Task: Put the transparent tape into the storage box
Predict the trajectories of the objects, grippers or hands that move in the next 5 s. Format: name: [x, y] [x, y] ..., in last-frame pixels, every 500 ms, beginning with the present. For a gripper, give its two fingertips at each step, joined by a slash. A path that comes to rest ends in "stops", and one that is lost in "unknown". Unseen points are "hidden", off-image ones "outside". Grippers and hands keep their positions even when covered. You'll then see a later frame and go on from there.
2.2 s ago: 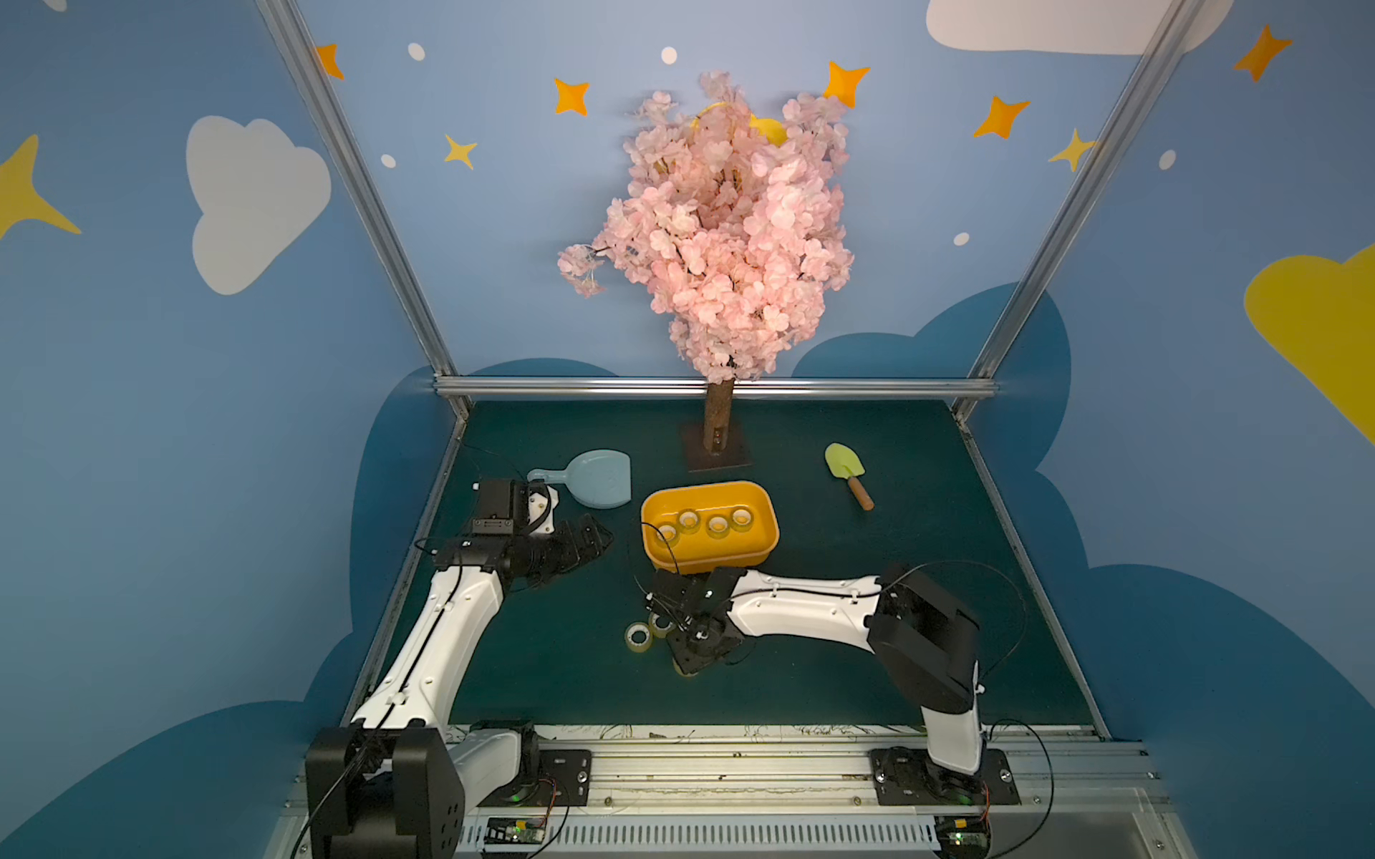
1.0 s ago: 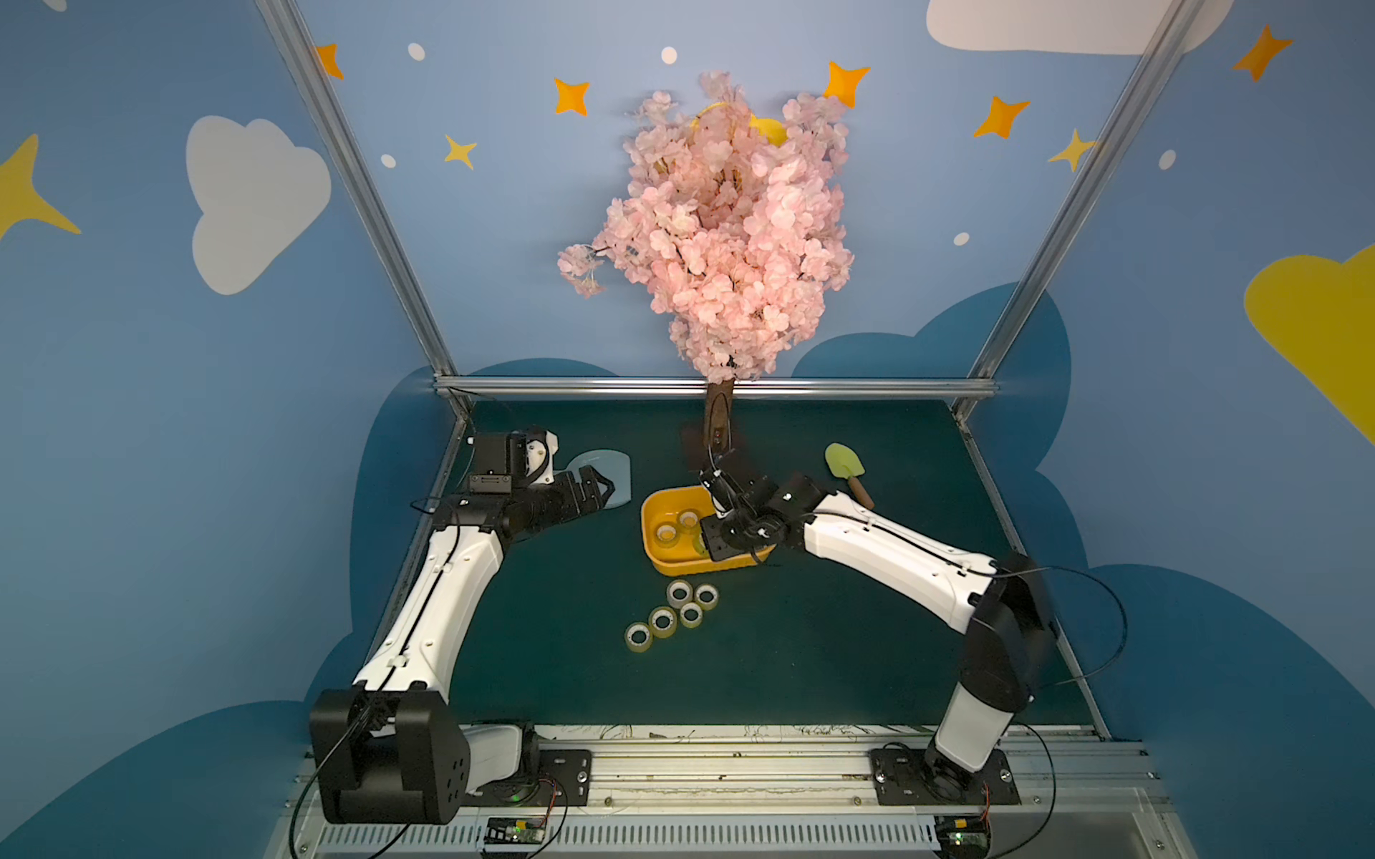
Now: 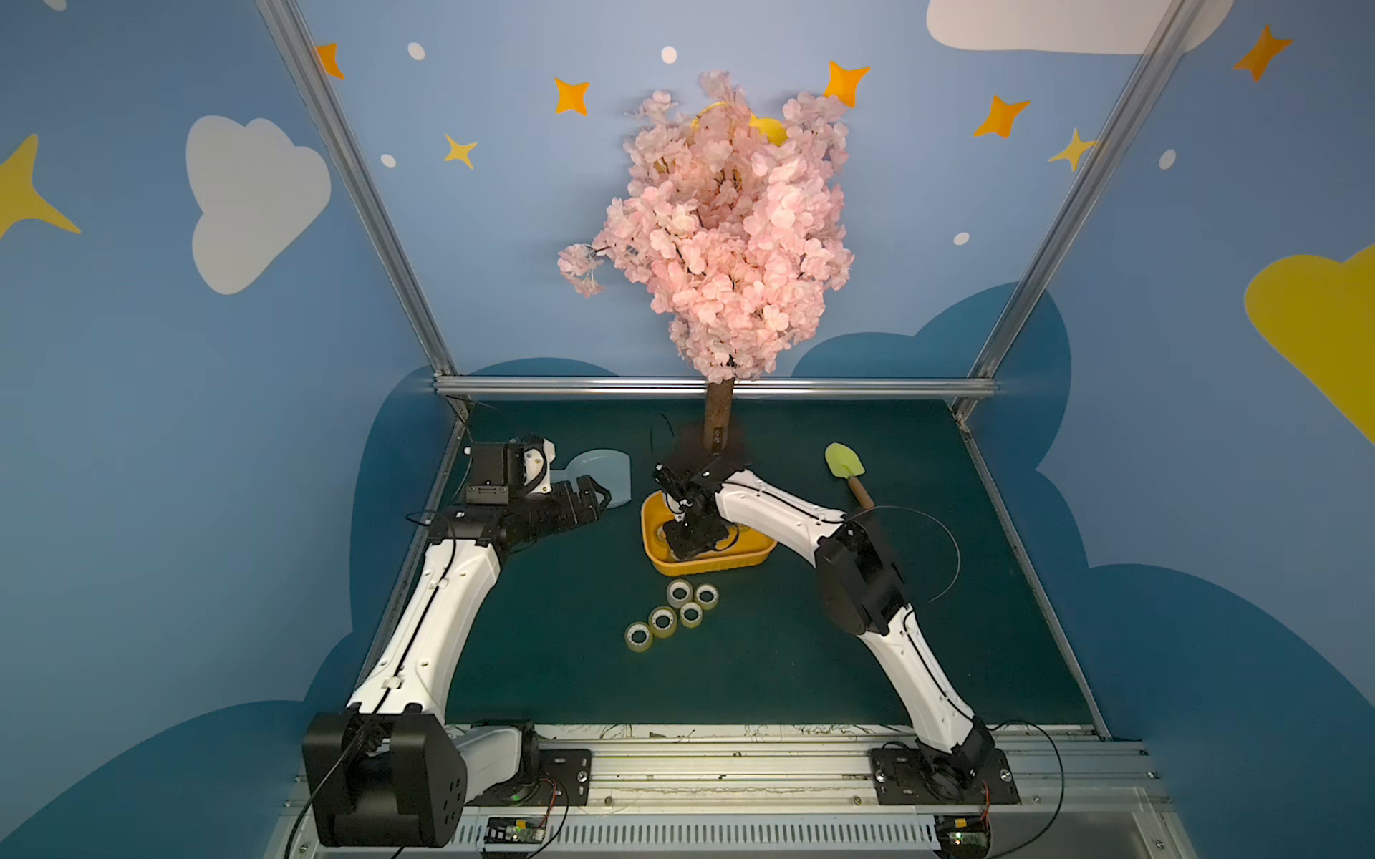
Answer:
transparent tape roll: [707, 595] [707, 595] [707, 595] [707, 595] [707, 596] [737, 614] [756, 625] [756, 625] [756, 625] [756, 627] hidden
left gripper: [608, 503]/[597, 483] [611, 507]/[600, 487] [614, 539]/[603, 518] [612, 573]/[599, 552] [618, 596]/[606, 575] [629, 615]/[617, 593] [640, 624]/[630, 598] stops
right gripper: [679, 558]/[670, 545] [686, 564]/[671, 544] [723, 594]/[709, 569] [726, 614]/[720, 591] [711, 605]/[706, 589] [736, 621]/[731, 606] [773, 642]/[770, 617] [775, 642]/[773, 617] [760, 633]/[758, 615] [757, 633]/[755, 618] [765, 624]/[761, 609]

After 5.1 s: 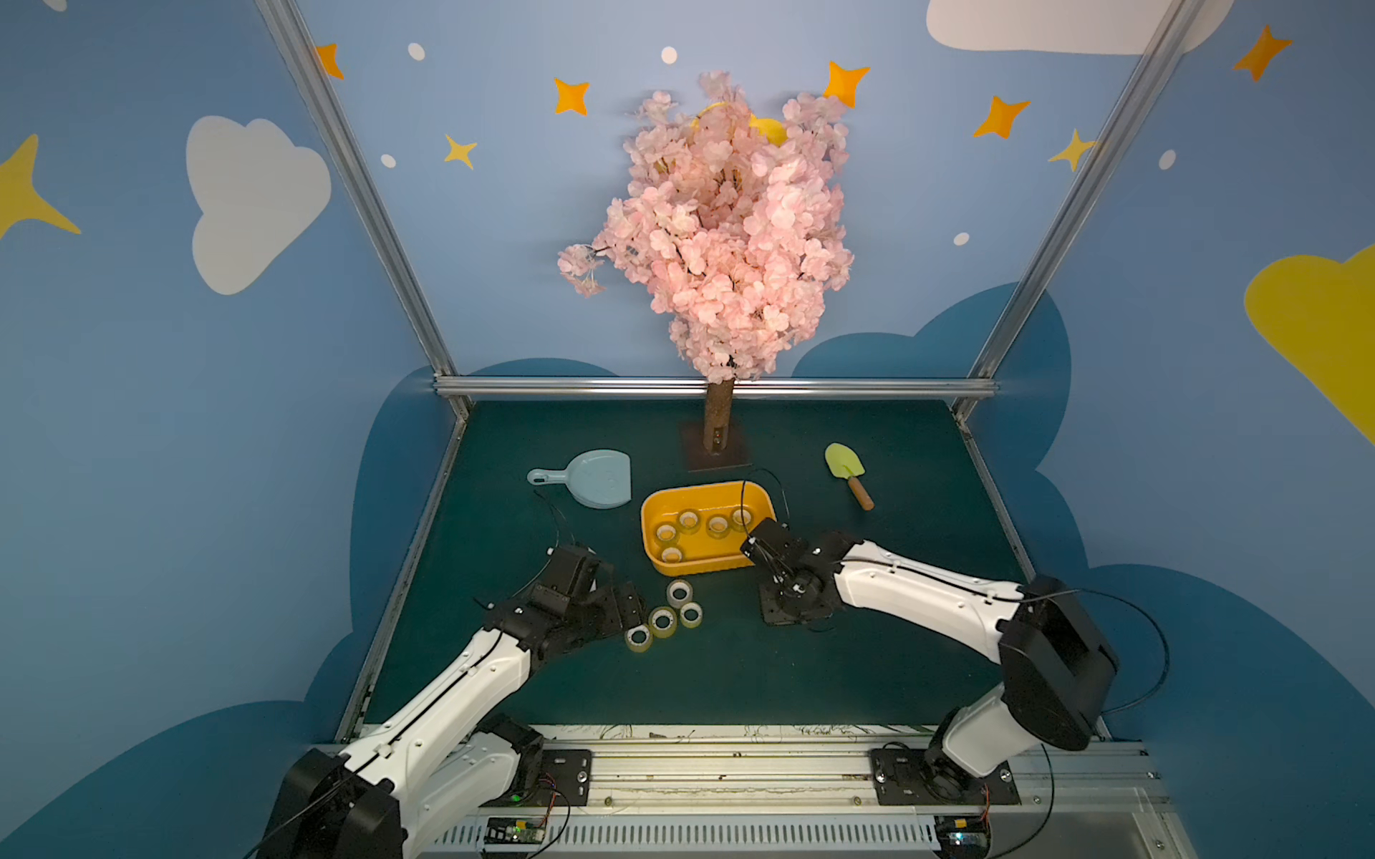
transparent tape roll: [690, 614] [690, 614] [690, 614] [690, 614] [690, 614] [690, 614] [690, 614] [690, 614] [690, 614] [726, 624] [746, 634]
right gripper: [767, 623]/[763, 608] [722, 540]/[718, 527] [696, 548]/[691, 535] [696, 555]/[683, 536] [726, 579]/[715, 555] [752, 628]/[739, 606] [740, 637]/[731, 614] [707, 621]/[702, 599] [698, 625]/[694, 610] [727, 632]/[722, 617] [743, 640]/[738, 625]

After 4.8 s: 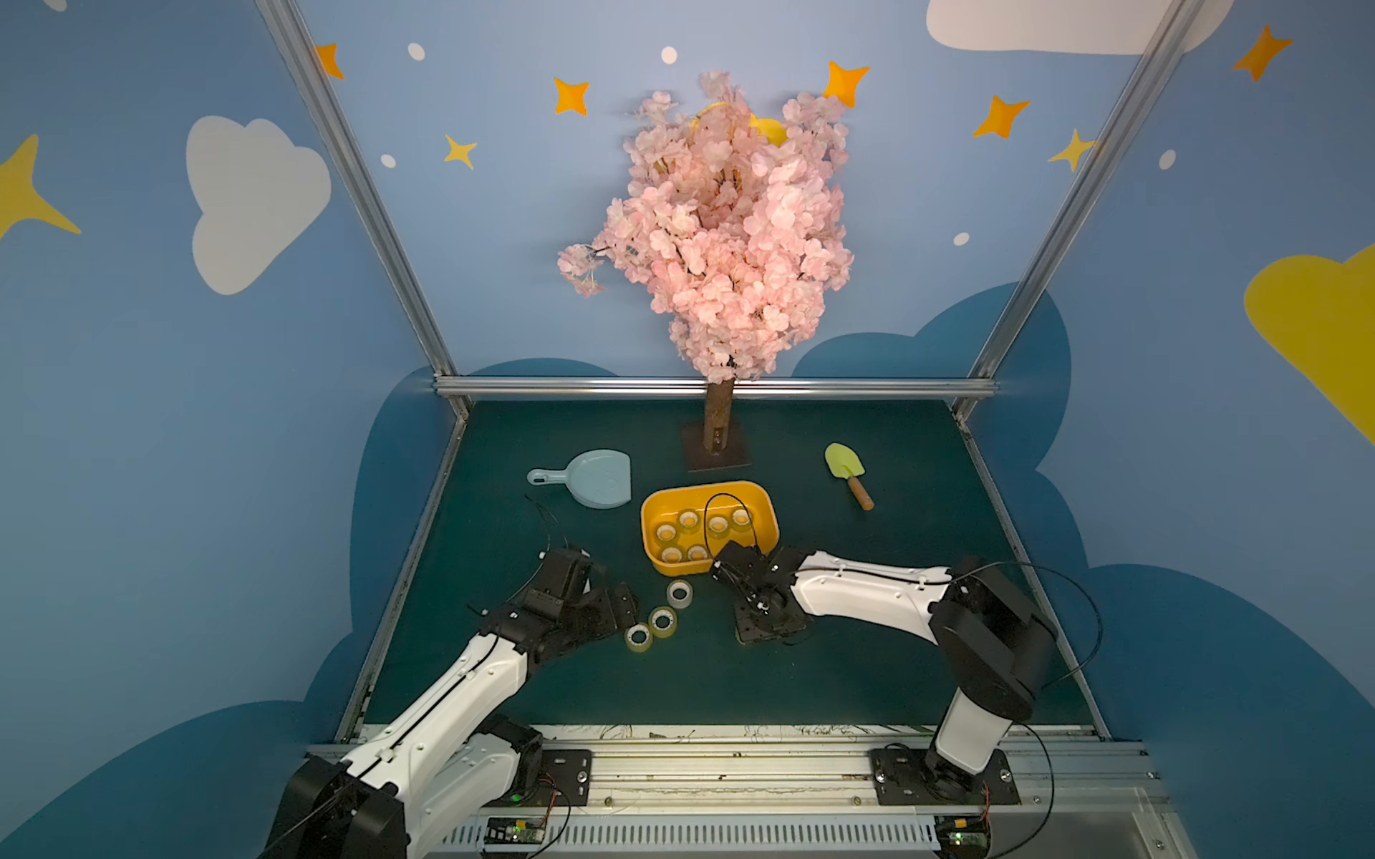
transparent tape roll: [746, 634] hidden hidden [715, 545] [713, 548] [711, 550] [711, 550] hidden hidden hidden [711, 550]
transparent tape roll: [662, 623] [662, 623] [662, 623] [662, 623] [662, 623] [662, 623] [662, 623] [662, 623] [662, 623] [673, 629] [725, 645]
right gripper: [743, 640]/[739, 625] [743, 640]/[737, 625] [732, 547]/[727, 534] [719, 544]/[713, 531] [726, 549]/[715, 532] [748, 552]/[737, 530] [750, 621]/[737, 599] [701, 624]/[692, 603] [676, 627]/[668, 609] [674, 632]/[670, 619] [721, 652]/[716, 637]

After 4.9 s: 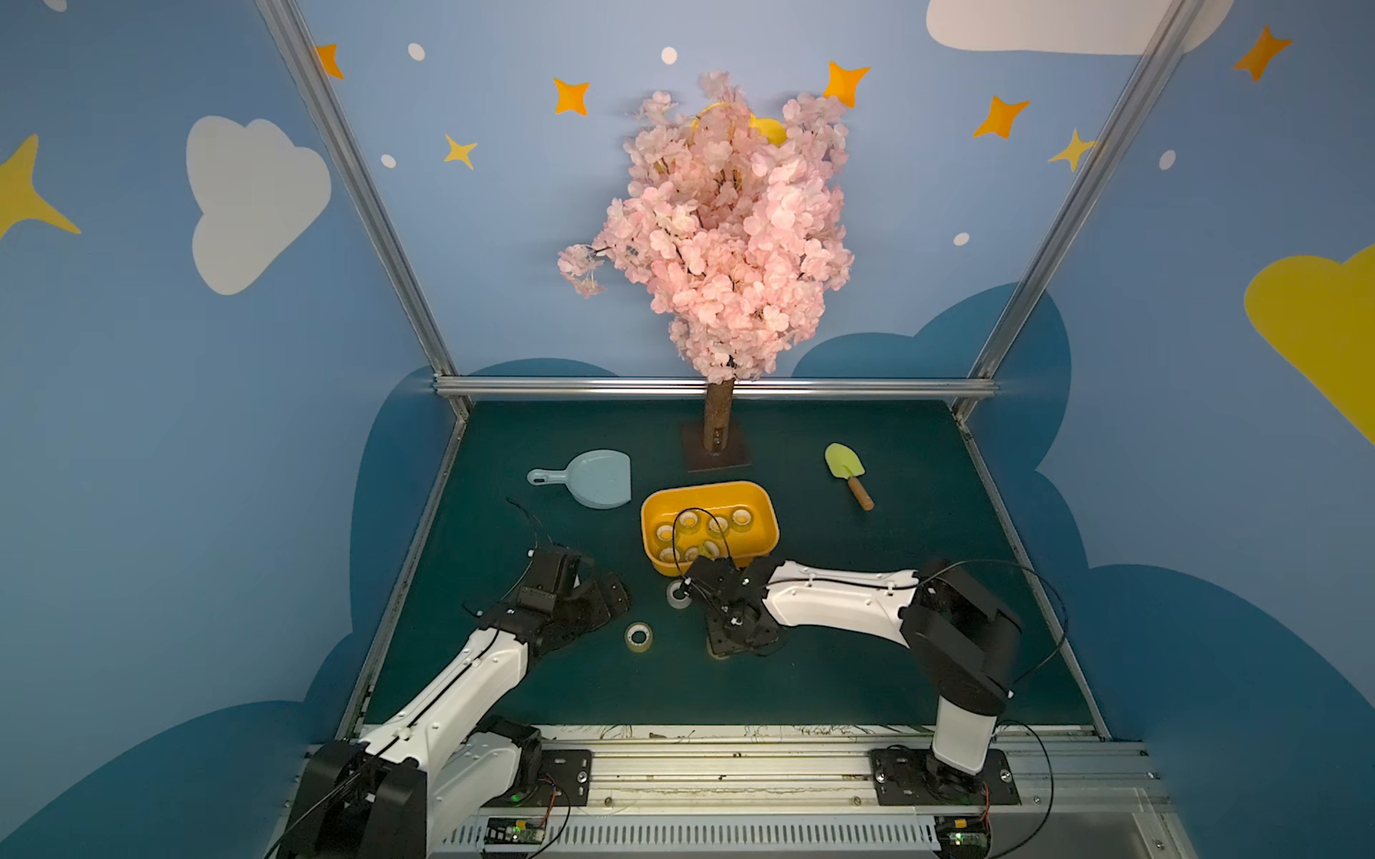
transparent tape roll: [720, 646] [745, 640] [769, 613] hidden [730, 548] [730, 548] [730, 548] [730, 548] [730, 548] hidden hidden
right gripper: [715, 653]/[711, 638] [742, 649]/[737, 634] [770, 627]/[766, 610] [759, 549]/[755, 535] [739, 540]/[733, 525] [736, 545]/[727, 529] [747, 571]/[736, 551] [757, 602]/[749, 580] [750, 606]/[745, 585] [706, 603]/[700, 584] [684, 602]/[679, 586]

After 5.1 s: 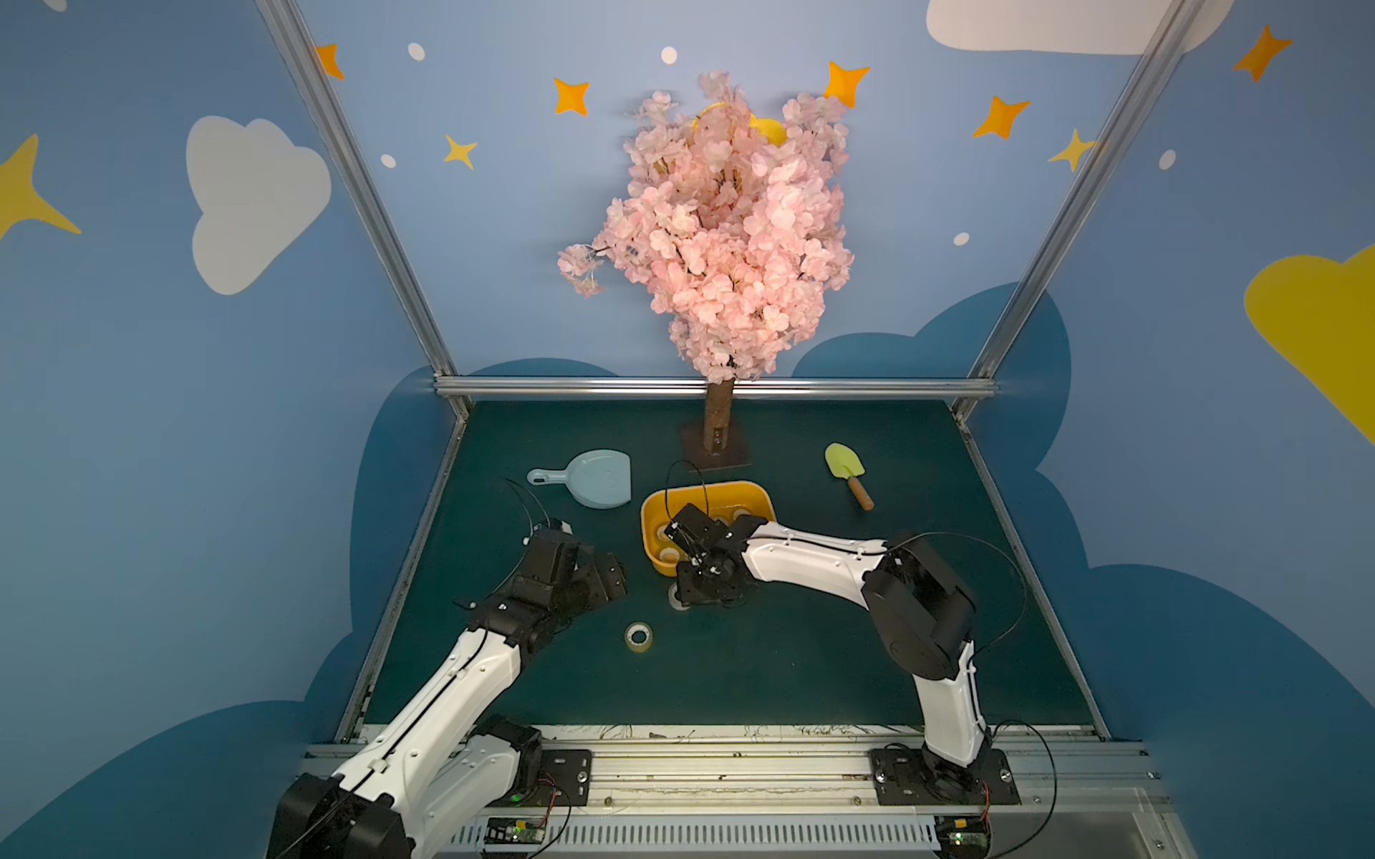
transparent tape roll: [679, 597] [716, 624] [728, 634] [728, 634] [728, 634] [731, 637] [735, 621] [736, 568] [732, 532] stops
right gripper: [681, 601]/[677, 586] [726, 630]/[720, 614] [739, 636]/[732, 618] [734, 635]/[727, 616] [730, 638]/[724, 621] [731, 639]/[724, 624] [737, 628]/[731, 613] [743, 577]/[736, 562] [737, 538]/[730, 525] stops

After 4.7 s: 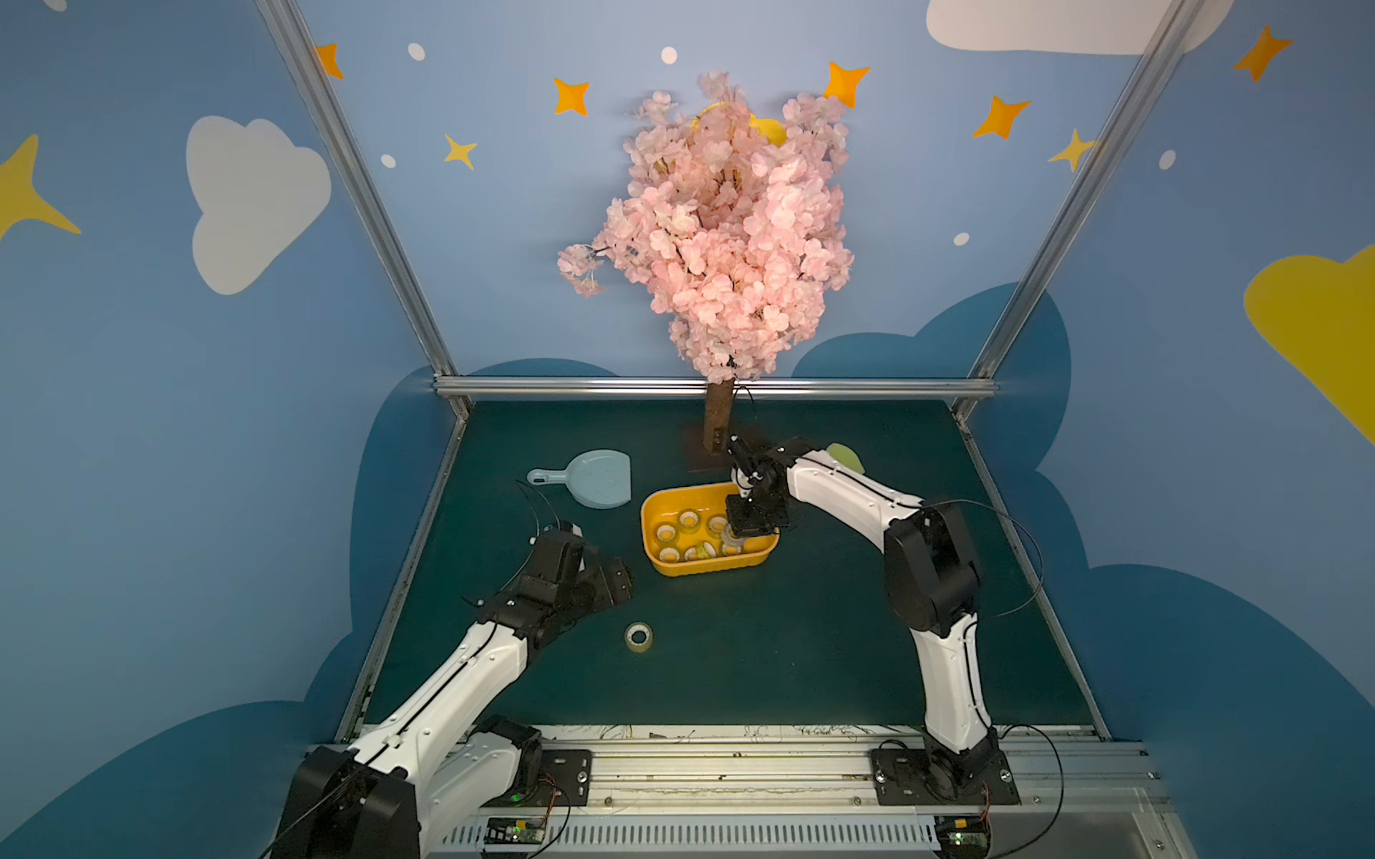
right gripper: [735, 537]/[728, 522] [735, 535]/[728, 520] [741, 549]/[730, 531] [746, 571]/[735, 549] [739, 590]/[728, 566] [724, 607]/[714, 583] [710, 624]/[699, 600] [703, 627]/[693, 603] stops

